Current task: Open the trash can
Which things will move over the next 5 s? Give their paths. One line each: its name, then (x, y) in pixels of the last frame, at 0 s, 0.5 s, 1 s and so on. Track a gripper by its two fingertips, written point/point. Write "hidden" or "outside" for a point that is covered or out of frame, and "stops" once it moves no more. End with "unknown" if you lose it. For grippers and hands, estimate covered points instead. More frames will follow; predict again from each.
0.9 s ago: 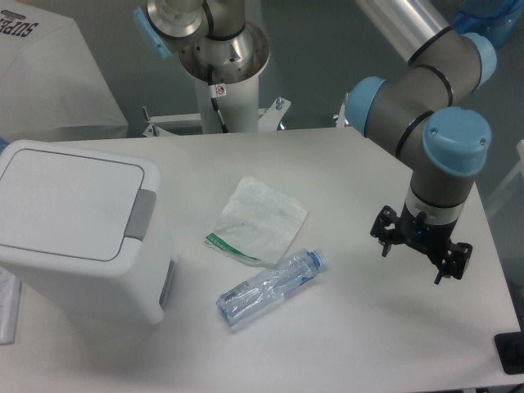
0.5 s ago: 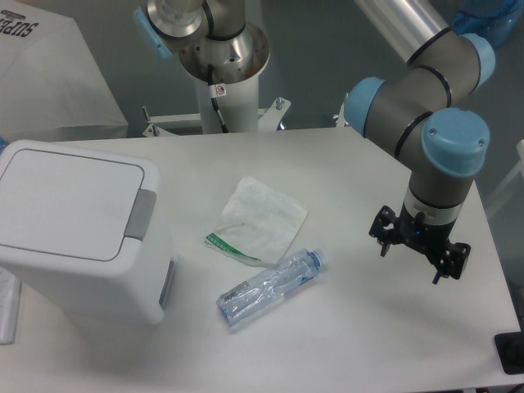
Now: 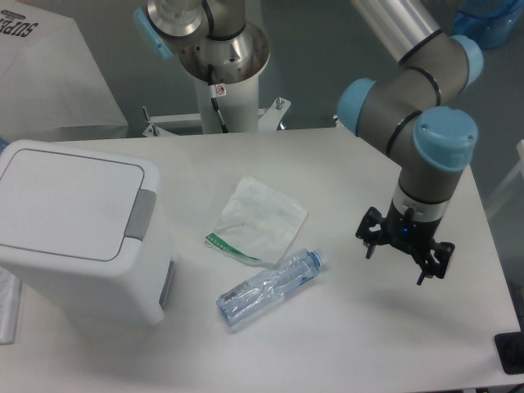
white trash can lid: (69, 204) (69, 204) (69, 204) (69, 204) (69, 204) (69, 204) (36, 169) (13, 158) (7, 164) stops
gripper: (414, 289)/(366, 265) (384, 294)/(332, 280) (296, 274)/(240, 254) (223, 255)/(163, 227) (188, 254)/(130, 226) (194, 257)/(137, 230) (196, 258)/(139, 232) (195, 259)/(139, 233) (227, 263)/(166, 238) (342, 279)/(282, 264) (394, 282)/(337, 268)

